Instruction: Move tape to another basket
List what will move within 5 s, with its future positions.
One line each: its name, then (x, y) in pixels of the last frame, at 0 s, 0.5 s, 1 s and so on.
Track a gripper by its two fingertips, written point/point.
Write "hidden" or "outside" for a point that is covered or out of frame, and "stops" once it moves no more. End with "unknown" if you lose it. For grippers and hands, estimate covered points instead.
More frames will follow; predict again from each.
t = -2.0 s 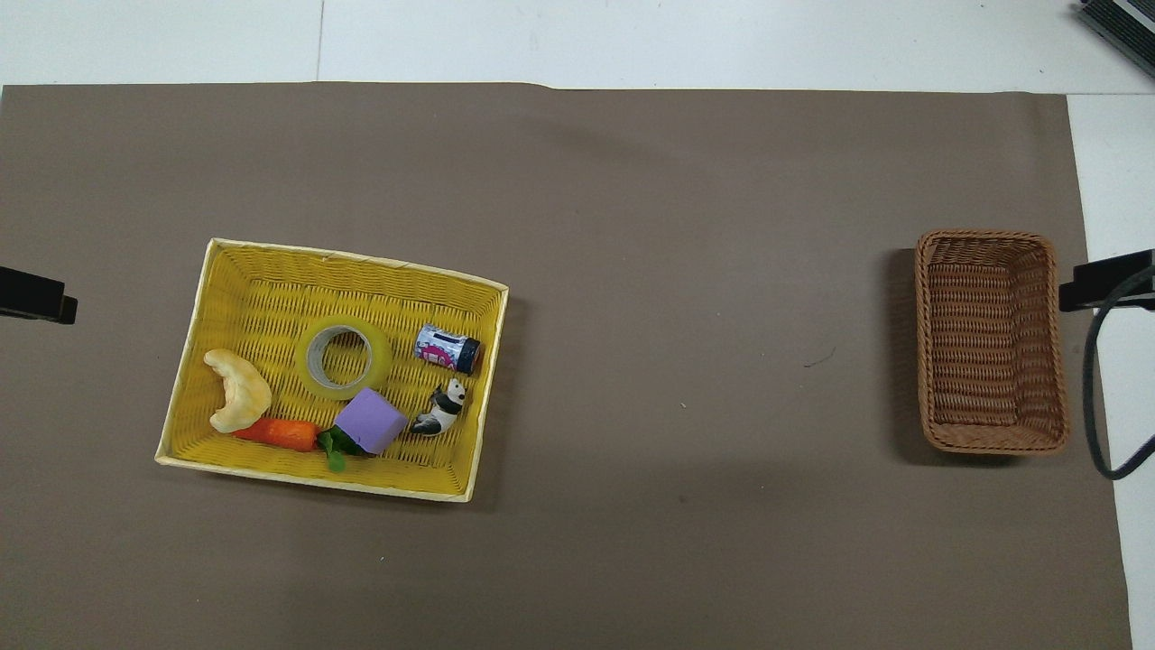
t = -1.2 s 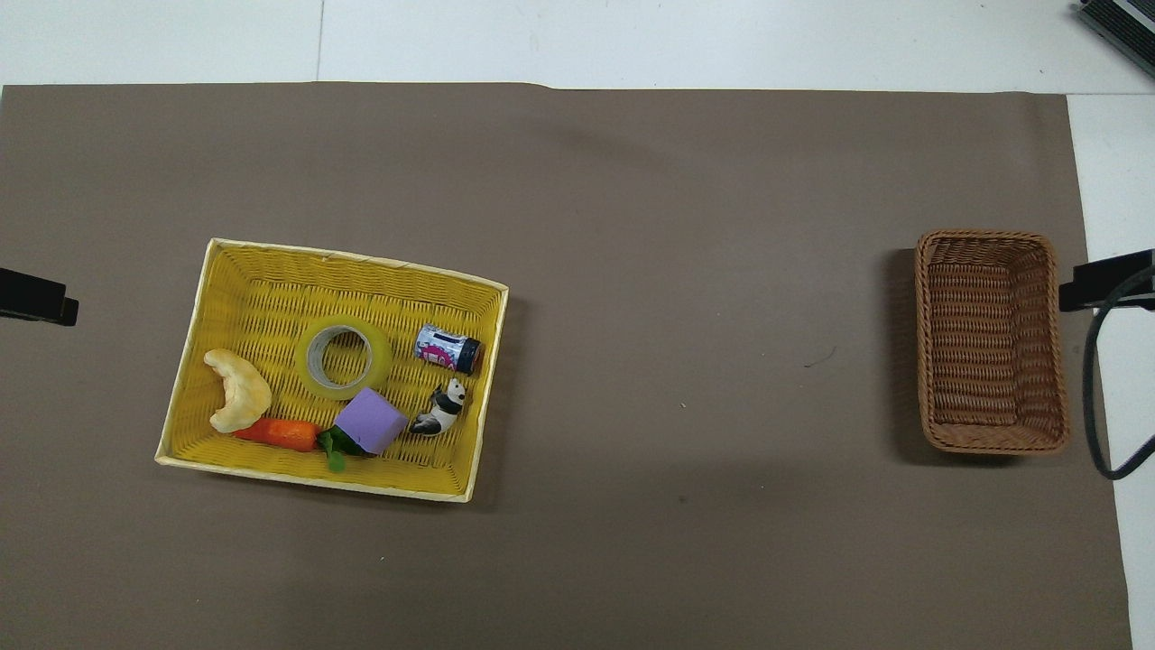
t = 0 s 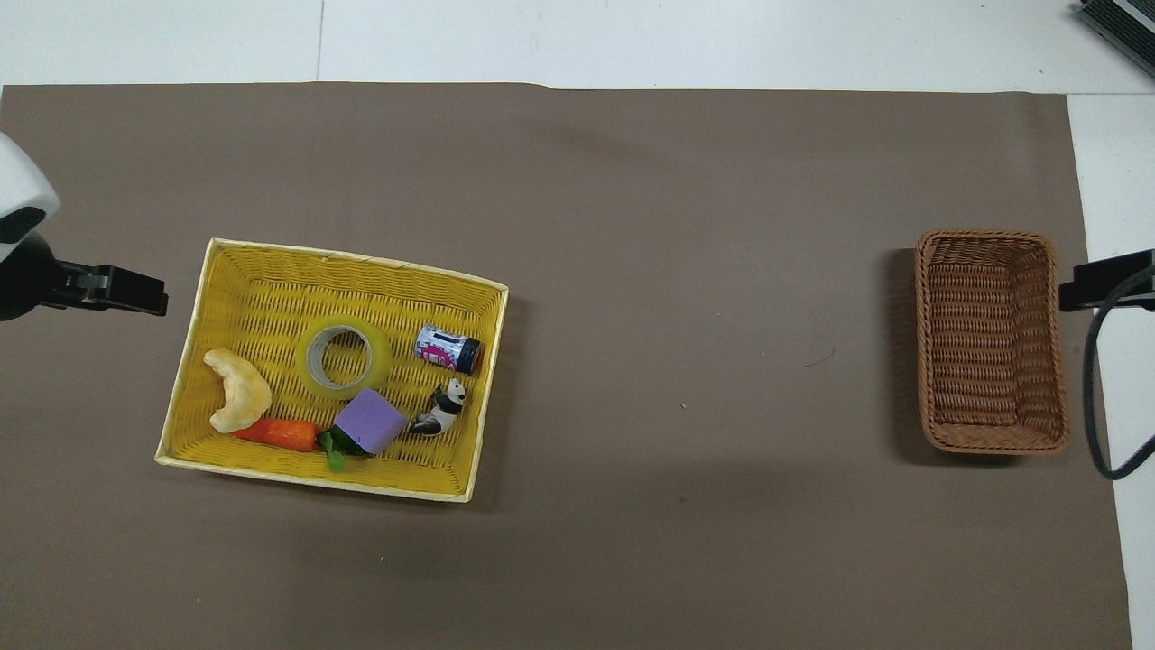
yellow tape roll: (343, 358) (343, 358) (343, 358) (344, 356) (341, 341) (311, 301) (258, 291) (278, 317) (391, 318) (510, 306) (531, 331)
robot's left gripper: (155, 301)/(61, 295) (236, 308)/(153, 303) (297, 325)/(227, 322) (339, 354)/(295, 355) (320, 343)/(305, 344) (285, 302)/(267, 304) (221, 297)/(200, 299) (245, 325)/(225, 326) (368, 319)/(351, 320) (488, 306)/(472, 308) (500, 331)/(484, 333)
robot's right gripper: outside/(1071, 297) outside/(1071, 297) outside/(1071, 297) outside/(1071, 297) outside/(1071, 297) outside/(1071, 297) outside/(1071, 297) outside/(1071, 297) outside/(1047, 304) (1006, 306)/(917, 313) (896, 313)/(825, 317)

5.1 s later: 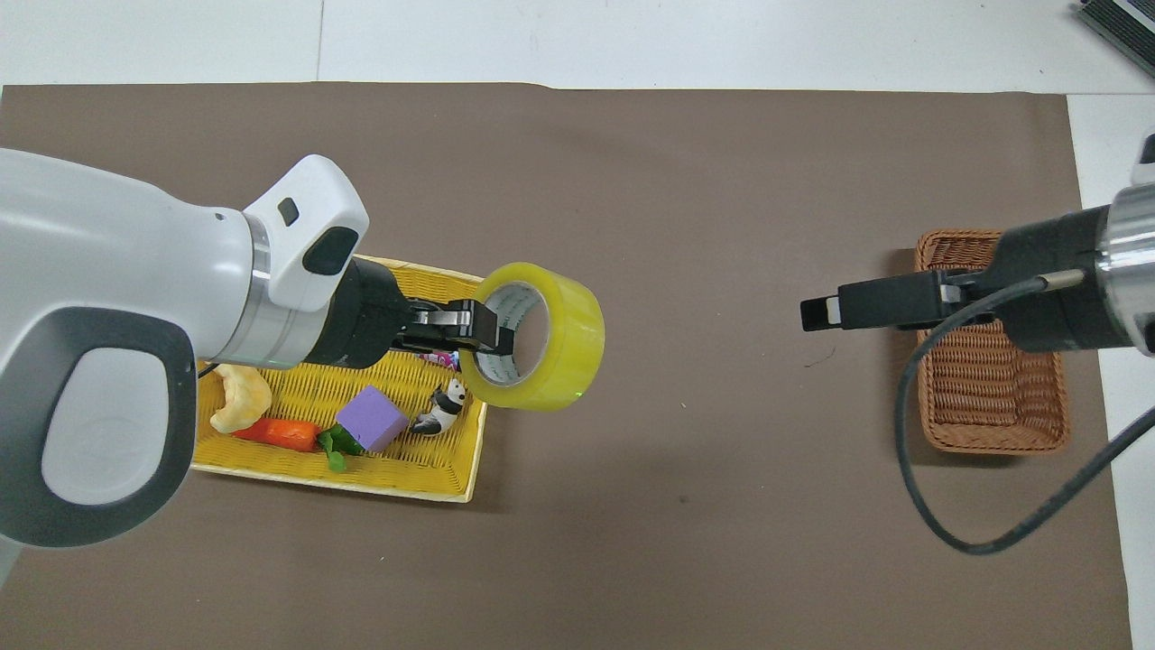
yellow tape roll: (532, 336) (621, 383) (681, 375) (697, 364) (737, 345) (854, 301) (930, 304) (975, 321) (983, 327) (998, 323) (1003, 323)
robot's left gripper: (507, 339)/(490, 340) (589, 390)/(570, 392) (649, 372)/(629, 376) (667, 367)/(647, 372) (669, 331)/(595, 372) (474, 254)/(409, 301) (274, 239)/(198, 267) (131, 294)/(31, 300) (122, 298)/(20, 305) stops
robot's right gripper: (875, 313)/(805, 316) (772, 310)/(708, 306) (760, 344)/(698, 359) (742, 352)/(706, 357) (763, 340)/(729, 341) (912, 299)/(886, 282) (970, 302)/(950, 290) (1005, 319)/(989, 315) (1012, 318)/(995, 322) (1037, 293)/(1001, 304) (1045, 232)/(984, 242)

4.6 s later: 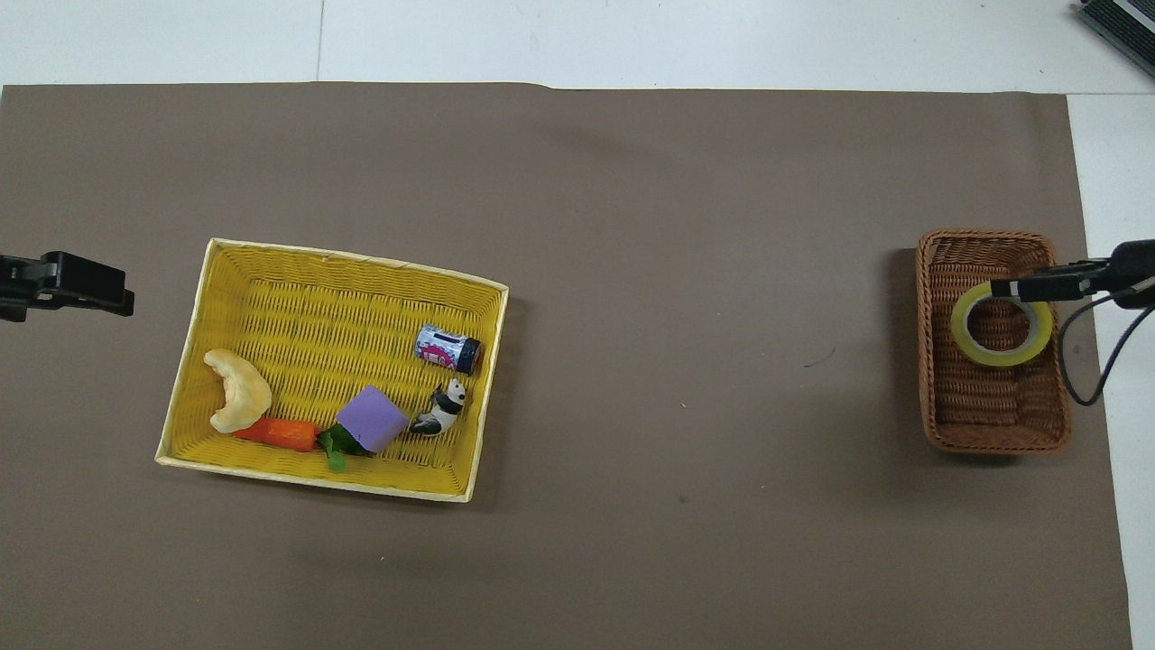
robot's left gripper: (120, 301)/(18, 308) (116, 300)/(13, 307) (95, 302)/outside (85, 303)/outside stops
robot's right gripper: (1037, 275)/(997, 287) (1047, 224)/(980, 233) (999, 236)/(916, 232) (1021, 273)/(926, 261) (1101, 314)/(991, 300) (1116, 332)/(1005, 319) (1145, 328)/(1027, 321) outside/(1053, 327) outside/(1070, 332) stops

